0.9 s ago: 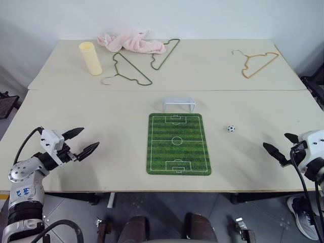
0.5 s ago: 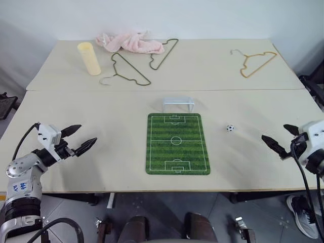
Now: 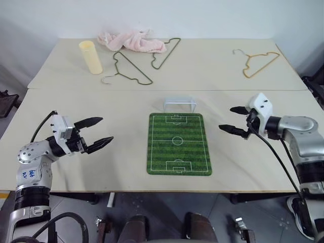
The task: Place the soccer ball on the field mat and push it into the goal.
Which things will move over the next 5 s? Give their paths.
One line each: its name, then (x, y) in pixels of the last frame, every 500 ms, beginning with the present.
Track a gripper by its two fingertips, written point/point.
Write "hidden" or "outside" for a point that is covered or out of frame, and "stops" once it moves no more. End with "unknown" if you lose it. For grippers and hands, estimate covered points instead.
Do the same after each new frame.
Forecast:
small soccer ball: hidden hidden (219, 131) (189, 151) (177, 162) (175, 161) (174, 161) (174, 160) (174, 159) (172, 131) (173, 109)
left gripper: (103, 118)/(114, 137) (102, 120)/(113, 139) (103, 123)/(114, 143) (116, 134)/(122, 157) (122, 138)/(127, 161) (124, 136)/(128, 160) (125, 135)/(130, 159) (126, 133)/(132, 157) (125, 135)/(130, 159) (125, 133)/(129, 156) (121, 126)/(127, 149)
right gripper: (230, 109)/(219, 126) (226, 118)/(219, 130) (217, 128)/(214, 135) (186, 148)/(186, 156) (172, 159)/(174, 168) (170, 157)/(173, 168) (169, 155)/(171, 168) (166, 142)/(169, 158) (169, 158)/(169, 164) (175, 127)/(175, 128) (191, 102)/(191, 103)

